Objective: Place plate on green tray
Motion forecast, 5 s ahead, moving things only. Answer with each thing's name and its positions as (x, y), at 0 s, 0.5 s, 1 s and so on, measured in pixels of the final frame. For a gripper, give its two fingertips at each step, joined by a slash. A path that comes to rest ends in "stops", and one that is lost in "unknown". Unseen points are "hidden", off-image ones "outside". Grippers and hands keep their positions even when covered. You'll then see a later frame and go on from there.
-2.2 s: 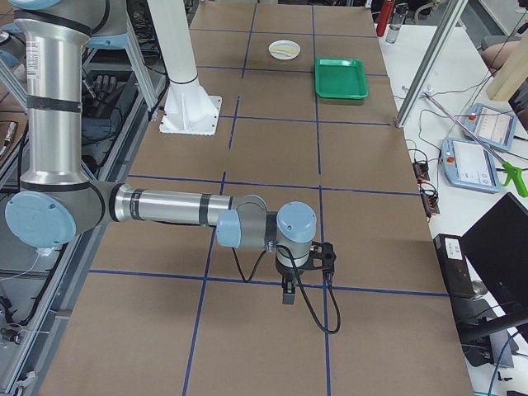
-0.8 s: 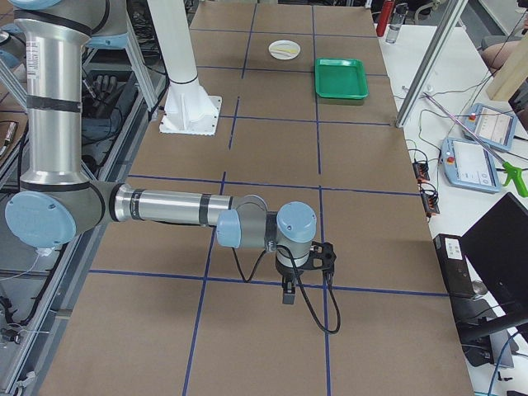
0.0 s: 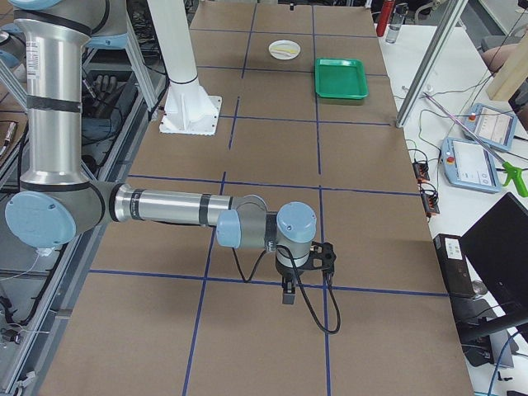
white plate with yellow utensil: (284, 49) (284, 49) (284, 49) (284, 49) (284, 49) (283, 50) (282, 50) (287, 52) (295, 54) (304, 56) (318, 63)
right gripper: (292, 10)/(291, 7) (287, 22)/(287, 19) (282, 35)/(282, 31) (279, 42)/(279, 38) (279, 43)/(279, 40) (279, 44)/(279, 41) (280, 44)/(280, 42) (285, 46)/(284, 43) (292, 48)/(291, 45) (299, 50)/(298, 47) (311, 55)/(310, 53)

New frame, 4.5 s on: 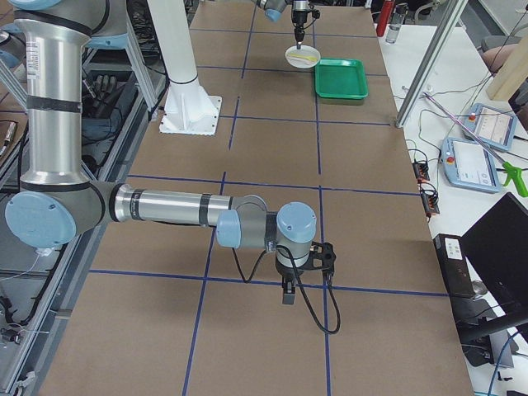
white plate with yellow utensil: (303, 56) (317, 62) (332, 69) (339, 73) (340, 75) stops
right gripper: (299, 49)/(298, 47) (311, 55)/(310, 53) (323, 61)/(321, 58) (330, 61)/(327, 59) (332, 57)/(326, 54) (333, 53)/(325, 50) (318, 36)/(314, 32) outside outside outside outside

